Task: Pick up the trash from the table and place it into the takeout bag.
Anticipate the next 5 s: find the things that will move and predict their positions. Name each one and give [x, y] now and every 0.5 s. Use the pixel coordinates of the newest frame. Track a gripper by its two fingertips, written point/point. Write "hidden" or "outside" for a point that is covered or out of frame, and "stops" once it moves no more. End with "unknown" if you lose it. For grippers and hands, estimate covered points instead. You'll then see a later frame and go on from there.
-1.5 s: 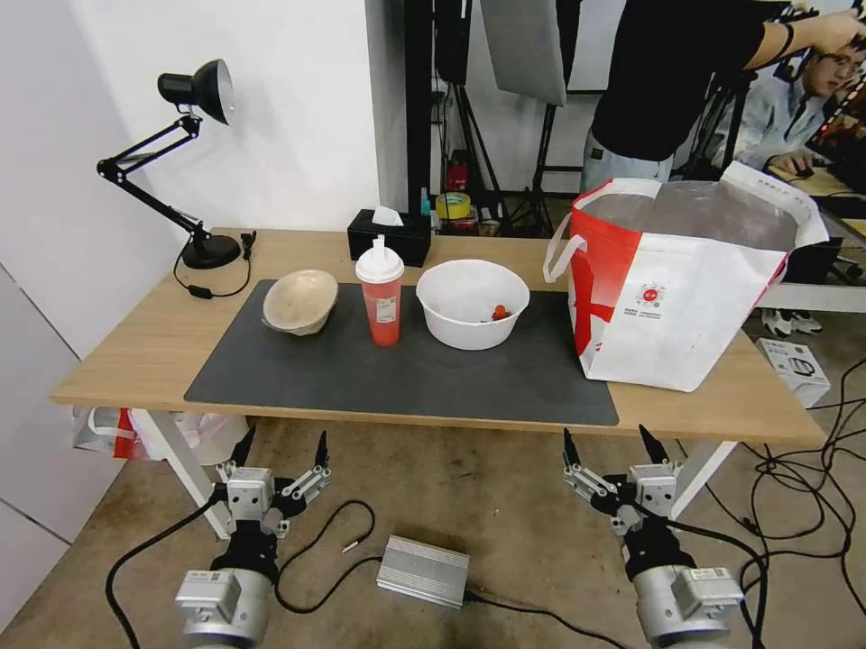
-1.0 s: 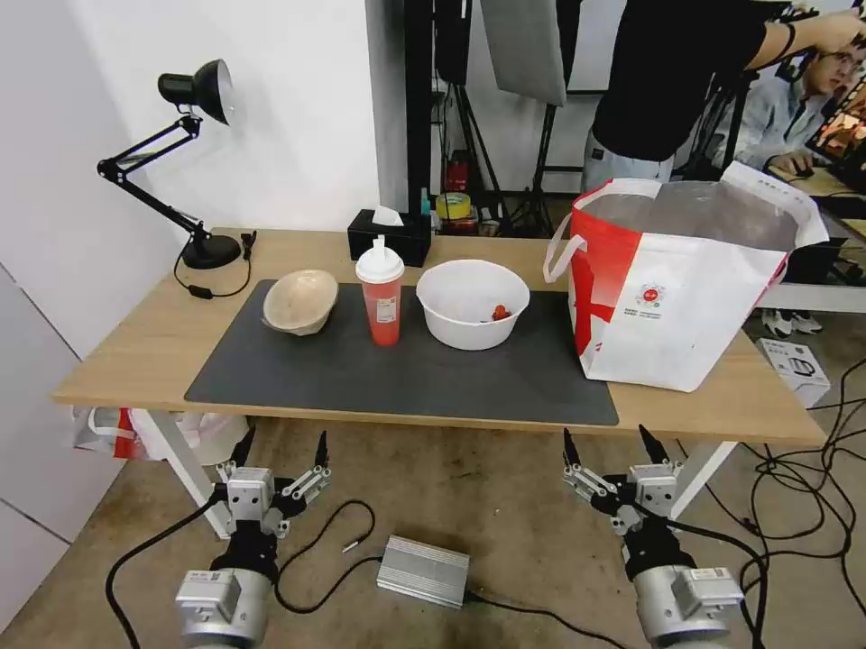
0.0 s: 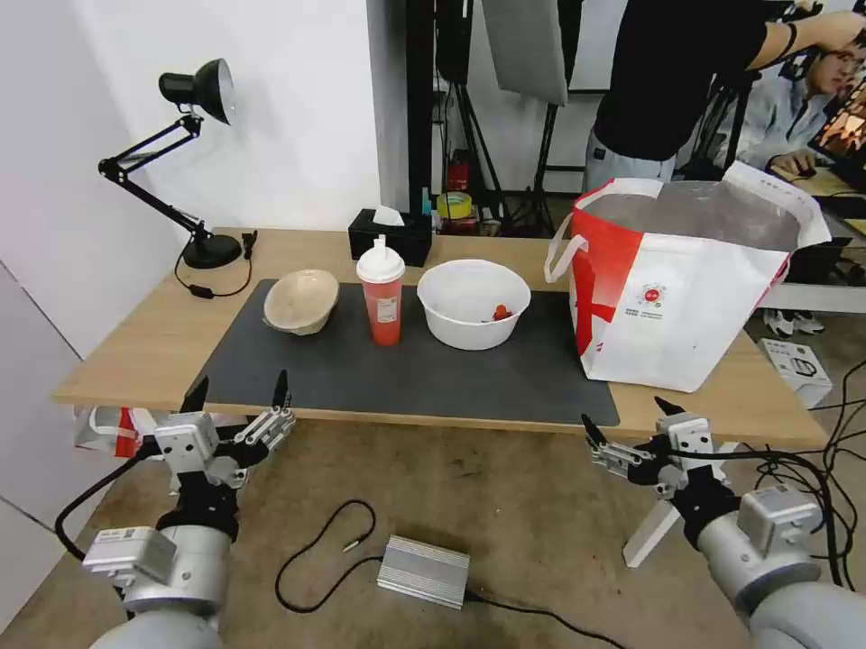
robot's left gripper: [203, 385]/[285, 375] [227, 403]/[304, 395] [236, 413]/[310, 406] [235, 415]/[309, 406] [241, 412]/[315, 405] [242, 413]/[315, 406] [237, 413]/[311, 405] stops
robot's right gripper: [659, 401]/[585, 417] [642, 379]/[571, 402] [618, 332]/[549, 365] [592, 298]/[530, 340] [582, 285]/[525, 335] [575, 255]/[521, 308] [544, 259]/[497, 312] [512, 256]/[473, 312] [491, 256]/[454, 306] [470, 259]/[433, 299] [472, 261]/[435, 298]

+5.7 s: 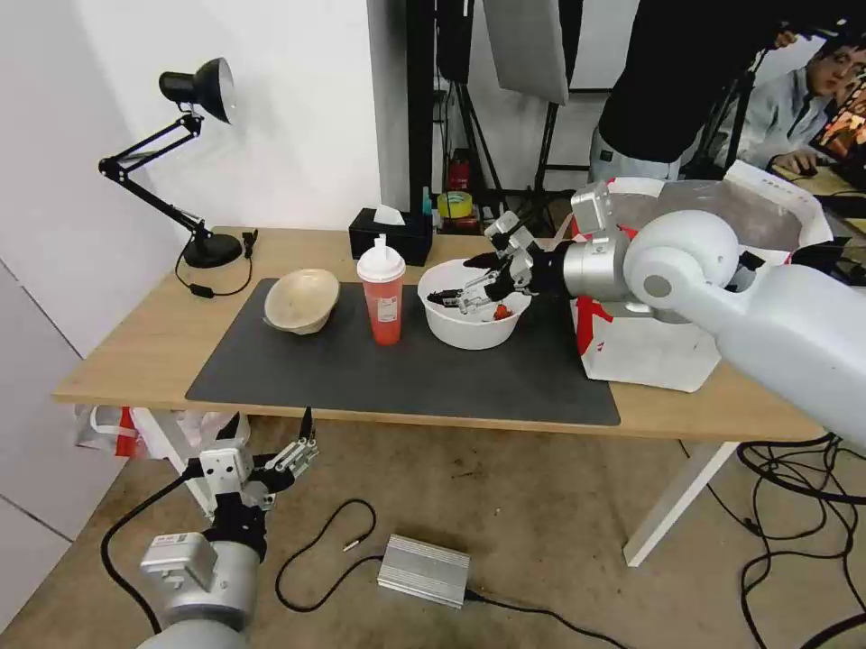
robot's right gripper: [467, 265]/[431, 299] [467, 277]/[433, 310] [474, 289]/[441, 321] [476, 298]/[445, 331] stops

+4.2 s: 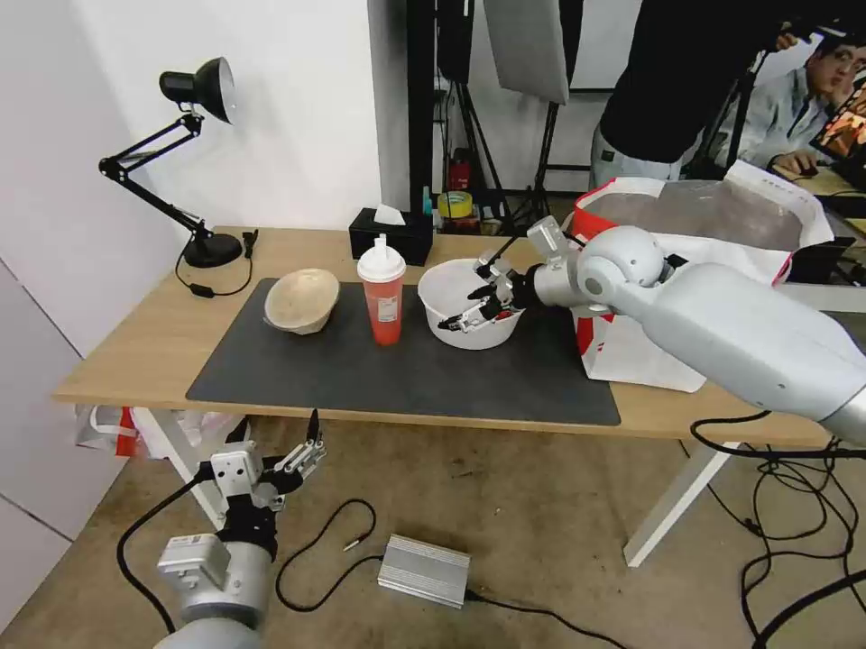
white plastic bowl: [472, 303] [472, 303] [472, 303] [472, 303] [472, 303] [472, 303] [472, 303] [473, 303] [475, 302] [494, 294] [492, 295]
robot's right gripper: [470, 298]/[441, 326] [470, 302]/[441, 331] [482, 302]/[452, 329] [484, 300]/[454, 326] [479, 299]/[449, 324] [477, 302]/[447, 328] [472, 308]/[443, 333] [470, 310]/[442, 336] [474, 318]/[448, 342] [470, 330]/[459, 340] [465, 330]/[465, 330]

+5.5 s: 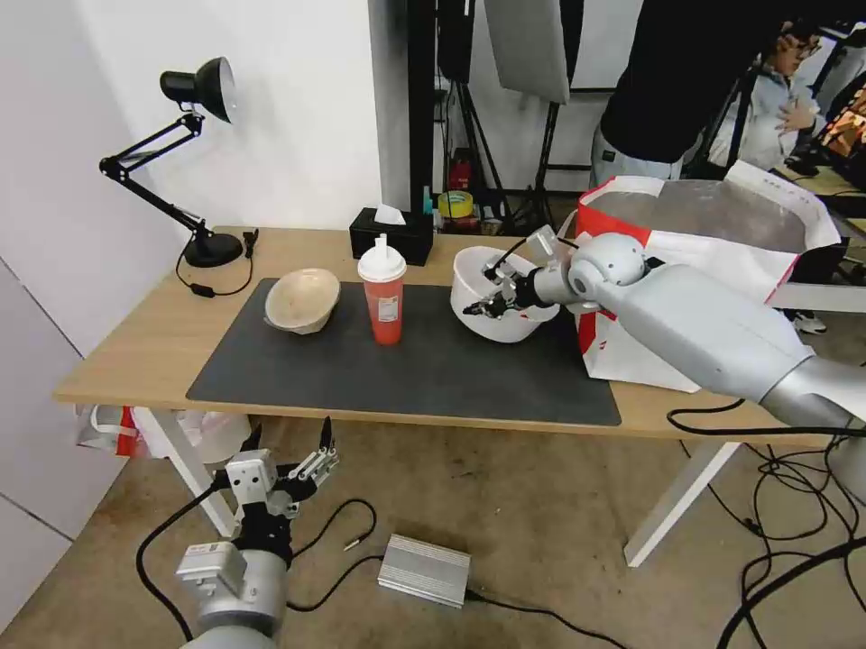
white plastic bowl: [505, 293] [506, 281] [499, 268] [492, 256] [485, 240] [478, 225] [474, 210] [474, 193] [474, 176] [475, 157] [474, 150]
robot's right gripper: [466, 312]/[466, 312] [467, 295]/[466, 295] [461, 278]/[461, 278] [454, 271]/[454, 271] [440, 256]/[440, 256] [436, 239]/[436, 239] [434, 226]/[434, 226] [434, 206]/[434, 207] [434, 194]/[434, 194] [435, 172]/[434, 173] [433, 165]/[433, 165]

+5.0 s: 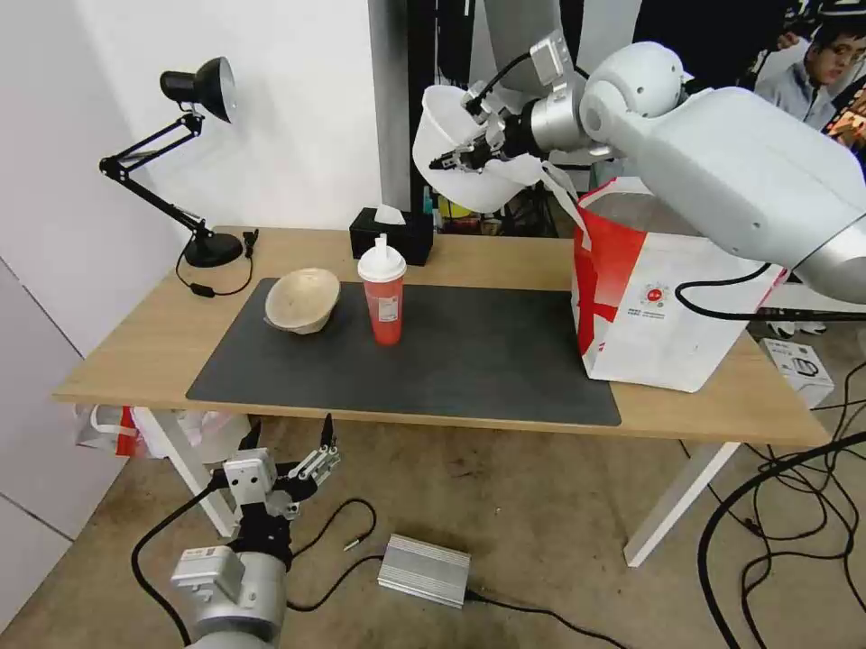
white plastic bowl: [474, 150] [471, 138] [475, 134] [488, 132] [517, 130] [550, 122] [572, 121] [592, 135] [615, 148] [634, 159] [643, 175]
robot's right gripper: [433, 165]/[433, 165] [431, 153]/[431, 153] [433, 147]/[433, 147] [446, 148]/[446, 149] [480, 143]/[480, 143] [517, 138]/[517, 138] [529, 134]/[529, 134] [553, 150]/[553, 150] [574, 160]/[573, 160] [594, 169]/[593, 169] [607, 184]/[607, 184]

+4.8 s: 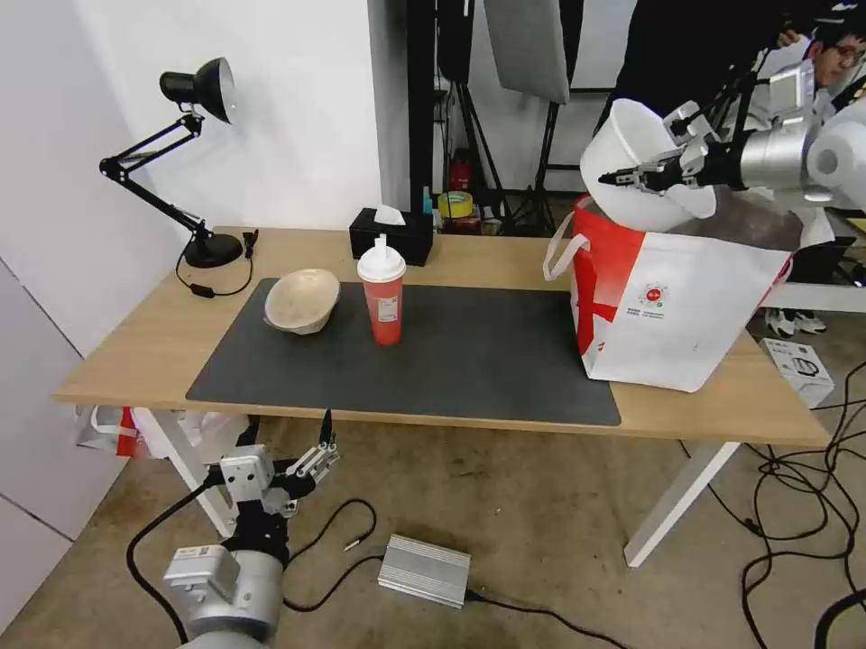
white plastic bowl: [644, 166] [641, 187] [638, 208] [636, 224] hidden hidden hidden hidden hidden hidden hidden
robot's right gripper: [603, 179]/[603, 179] [610, 194]/[610, 194] [615, 204]/[615, 204] [618, 200]/[603, 209] [631, 191]/[597, 211] [634, 184]/[598, 206] [645, 157]/[606, 180] [659, 133]/[614, 164] [685, 130]/[625, 163] [661, 146]/[592, 172] [656, 182]/[579, 195]

